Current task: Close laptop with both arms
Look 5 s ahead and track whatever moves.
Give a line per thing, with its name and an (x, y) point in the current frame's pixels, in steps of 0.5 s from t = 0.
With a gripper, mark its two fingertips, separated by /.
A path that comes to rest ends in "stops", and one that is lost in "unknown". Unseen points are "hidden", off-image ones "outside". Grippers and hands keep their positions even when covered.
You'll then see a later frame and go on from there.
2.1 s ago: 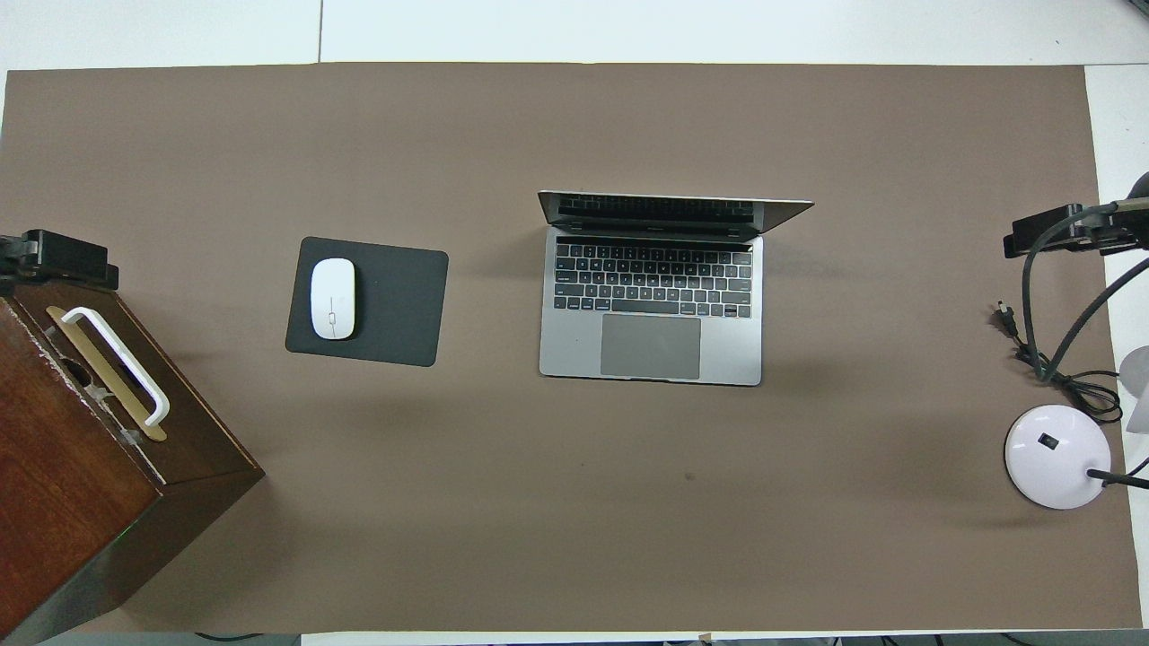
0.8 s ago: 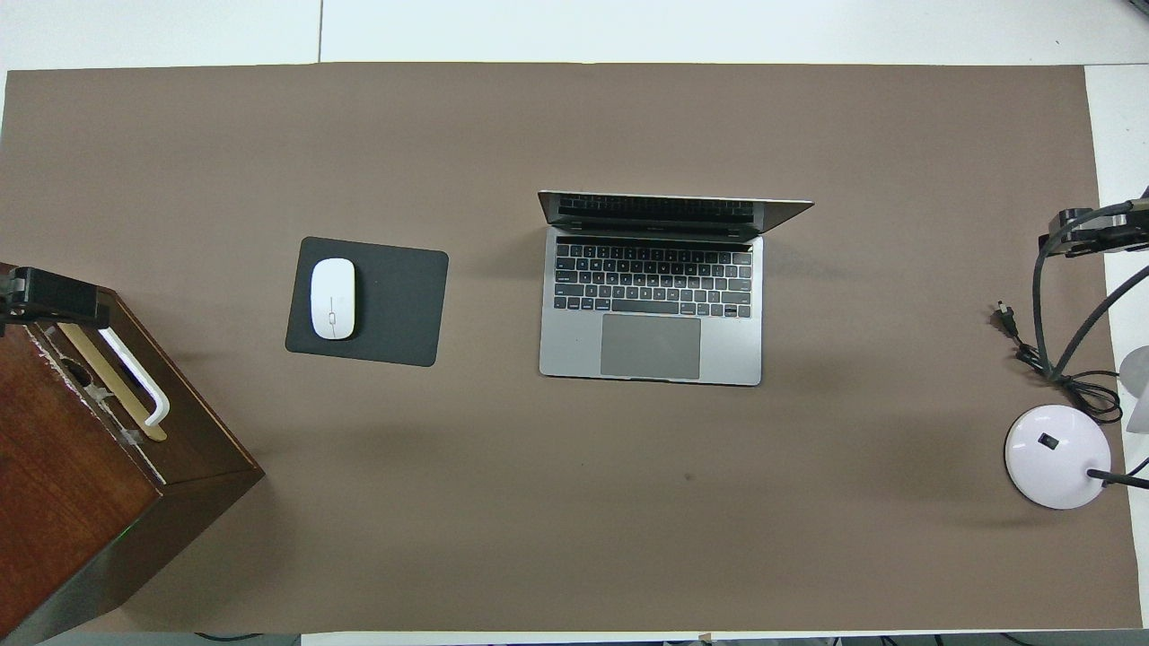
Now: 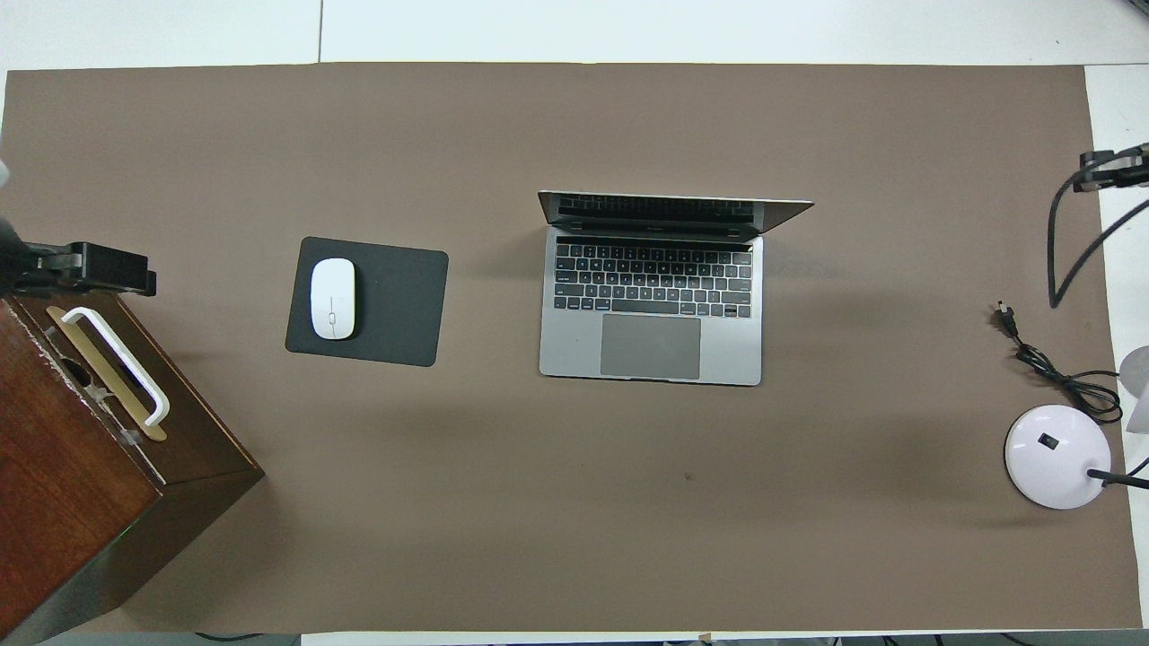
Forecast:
robot's left gripper: (146, 282)/(46, 286) (176, 273)/(91, 278) (155, 272)/(153, 273) (325, 249)/(324, 249) (410, 278)/(409, 278) (468, 328)/(467, 328) (518, 352)/(518, 351) (532, 344)/(532, 344) (539, 334)/(538, 333) stops
robot's right gripper: (1083, 181)/(1082, 181) (938, 98)/(937, 98) (796, 111)/(795, 111) (708, 137)/(707, 137) (708, 136)/(707, 136) (700, 133)/(699, 133) (694, 137)/(693, 137) (693, 137)/(693, 137) (693, 139)/(692, 139) (698, 160)/(698, 160) (694, 183)/(693, 183)

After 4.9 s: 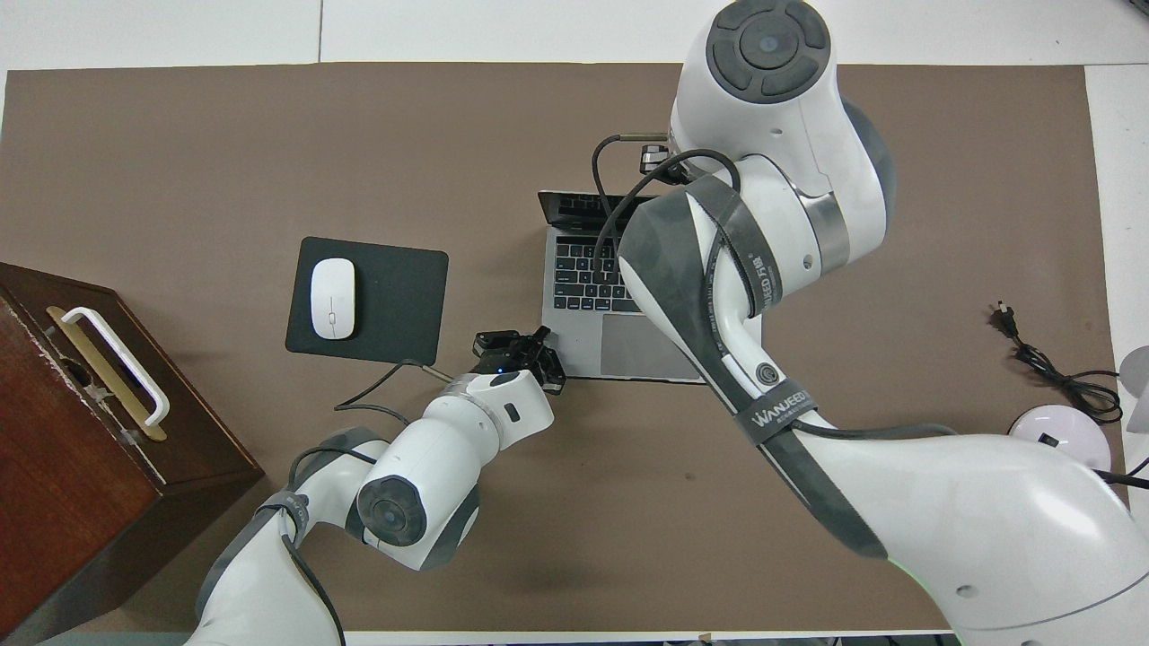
robot's right gripper: (694, 183)/(694, 182) (694, 183)/(693, 183) (688, 186)/(688, 186) (682, 195)/(681, 195) (680, 221)/(679, 221) (677, 250)/(676, 250) (667, 260)/(667, 260) (662, 267)/(661, 267) (659, 271)/(658, 271) stops

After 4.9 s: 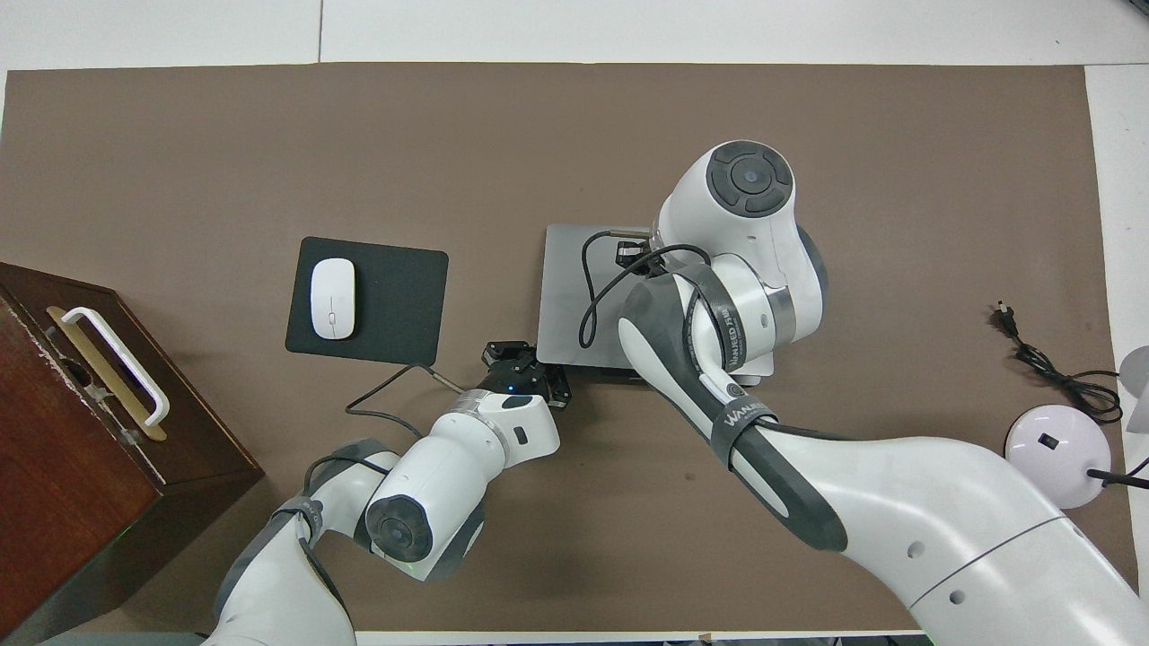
robot's left gripper: (554, 341)/(554, 341) (554, 341)/(554, 341) (554, 341)/(554, 340) (553, 341)/(553, 340) (544, 347)/(543, 347) (508, 377)/(507, 376) (406, 390)/(405, 390) (259, 359)/(256, 358) (168, 310)/(88, 302) (121, 255)/(22, 252) (132, 250)/(38, 253)
robot's right gripper: (653, 274)/(653, 273) (670, 274)/(670, 274) (803, 242)/(802, 242) (1040, 237)/(1039, 237) outside/(1104, 271) outside/(1076, 272) outside/(1062, 278) (1147, 280)/(1049, 280) stops

